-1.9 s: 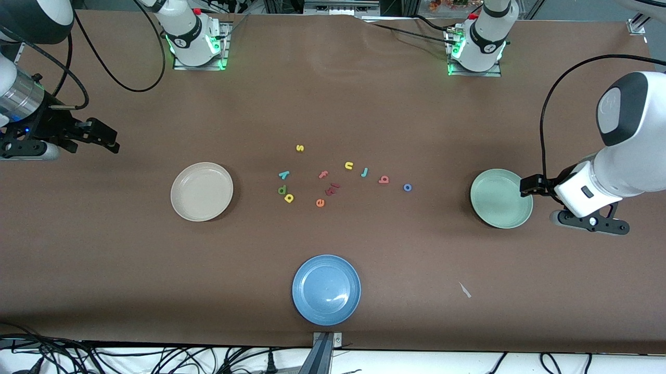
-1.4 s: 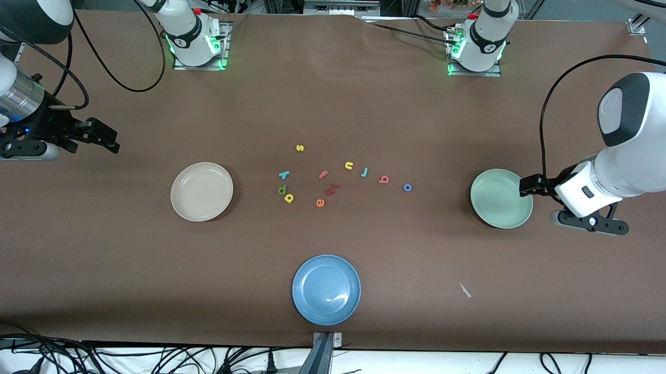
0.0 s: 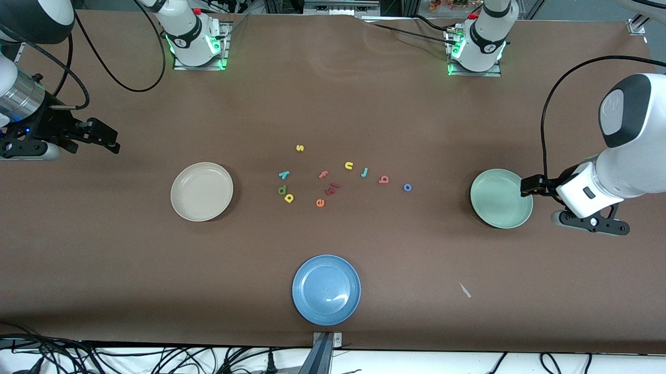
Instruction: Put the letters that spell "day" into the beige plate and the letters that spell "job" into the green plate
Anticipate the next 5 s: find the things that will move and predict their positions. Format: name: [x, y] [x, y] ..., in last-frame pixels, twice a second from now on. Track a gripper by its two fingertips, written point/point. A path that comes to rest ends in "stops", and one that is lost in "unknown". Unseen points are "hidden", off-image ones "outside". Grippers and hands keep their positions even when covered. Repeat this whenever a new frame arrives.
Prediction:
robot's left gripper: [525, 190]/[563, 196] [525, 190]/[563, 196] [525, 190]/[563, 196] [525, 190]/[563, 196] [524, 190]/[561, 196] [522, 191]/[560, 197] [522, 191]/[560, 197] [498, 188]/[534, 192] [451, 188]/[481, 186] [420, 190]/[447, 182] [398, 194]/[421, 185]
robot's right gripper: [80, 151]/[118, 151] [80, 151]/[118, 151] [76, 148]/[115, 148] [77, 148]/[115, 148] [77, 148]/[115, 148] [77, 148]/[115, 148] [77, 148]/[115, 148] [77, 148]/[115, 149] [128, 159]/[164, 157] [187, 175]/[220, 178] [226, 184]/[254, 193]

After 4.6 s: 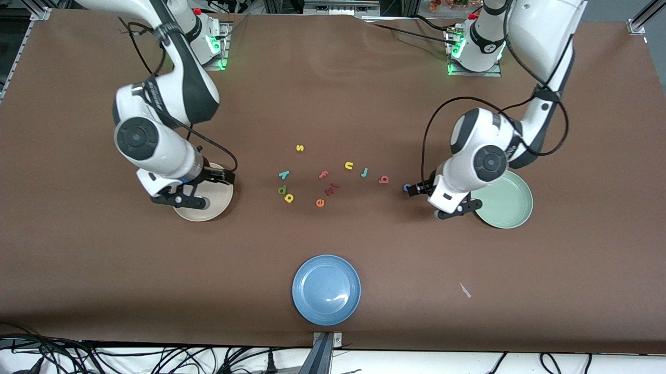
blue letter o: [407, 188] hidden hidden hidden hidden hidden hidden hidden [514, 199] stops
robot's left gripper: [413, 190]/[440, 181] [399, 194]/[419, 186] [398, 189]/[415, 182] [405, 186]/[411, 183] [441, 181]/[448, 179] [509, 188]/[517, 187] [515, 194]/[528, 194] [479, 198]/[508, 194] [405, 186]/[432, 177] [375, 180]/[396, 174] [374, 179]/[394, 173]
robot's right gripper: [196, 177]/[227, 182] [236, 183]/[262, 194] [268, 172]/[287, 187] [268, 168]/[285, 184] [271, 168]/[286, 183] [273, 170]/[284, 182] [276, 170]/[286, 180] [281, 172]/[286, 177] [277, 172]/[282, 177] [232, 178]/[238, 182] [211, 183]/[217, 186]

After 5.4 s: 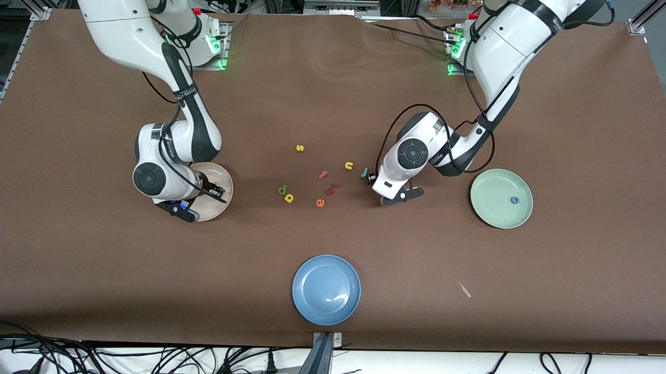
robot's left gripper: [375, 179]/[393, 173] [376, 180]/[393, 175] [380, 180]/[389, 177] [423, 184]/[433, 181] [481, 186]/[492, 185] [498, 193]/[509, 192] [492, 197]/[510, 197] [457, 189]/[486, 187] [374, 174]/[402, 168] [359, 174]/[383, 168] [355, 170]/[374, 164]
robot's right gripper: [205, 182]/[219, 189] [221, 182]/[247, 191] [250, 186]/[277, 193] [270, 189]/[292, 202] [285, 190]/[300, 210] [299, 186]/[308, 208] [290, 193]/[303, 214] [286, 199]/[310, 211] [277, 201]/[304, 200] [271, 202]/[295, 190] [276, 202]/[291, 192]

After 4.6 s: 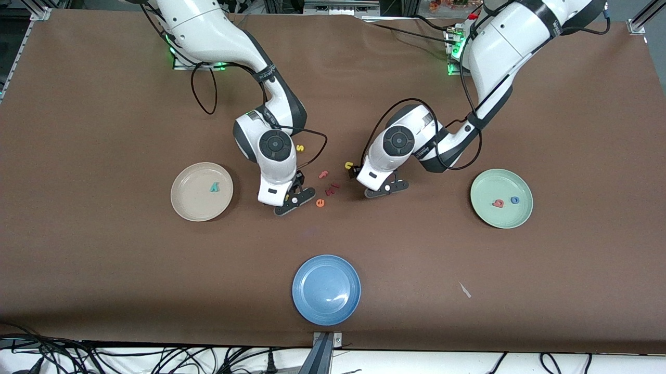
robot's left gripper: [357, 174]/[381, 168] [357, 169]/[372, 165] [362, 173]/[370, 171] [368, 176]/[372, 175] [433, 184]/[437, 183] [488, 188]/[492, 188] [488, 194]/[497, 194] [495, 202]/[528, 201] [515, 192]/[555, 191] [516, 191]/[556, 194] [520, 194]/[561, 196]
robot's right gripper: [272, 201]/[292, 190] [277, 203]/[293, 193] [286, 201]/[294, 196] [283, 204]/[289, 200] [249, 210]/[257, 205] [197, 197]/[205, 194] [189, 187]/[203, 182] [221, 186]/[248, 187] [256, 182]/[278, 189] [269, 184]/[289, 190] [280, 189]/[288, 191]

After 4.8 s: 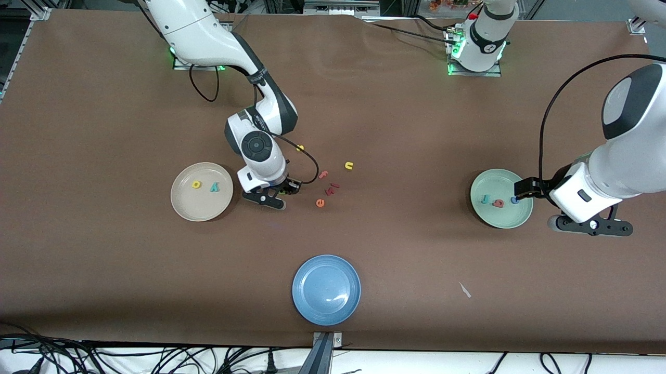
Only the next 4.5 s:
green letter d: [282, 190] hidden hidden hidden hidden hidden hidden [204, 177] stops
robot's left gripper: [520, 194]/[560, 196] [520, 194]/[561, 197] [516, 195]/[556, 200] [525, 195]/[567, 202] [528, 190]/[569, 198] [528, 190]/[568, 198] [526, 190]/[567, 198] [525, 190]/[565, 198] [530, 192]/[571, 199] [533, 193]/[574, 200]
robot's right gripper: [277, 187]/[290, 192] [277, 192]/[284, 194] [227, 191]/[236, 192] [192, 178]/[200, 178] [197, 174]/[208, 175] [185, 182]/[214, 183] [164, 177]/[198, 177] [108, 173]/[144, 174] [80, 137]/[118, 138] [87, 138]/[127, 138]

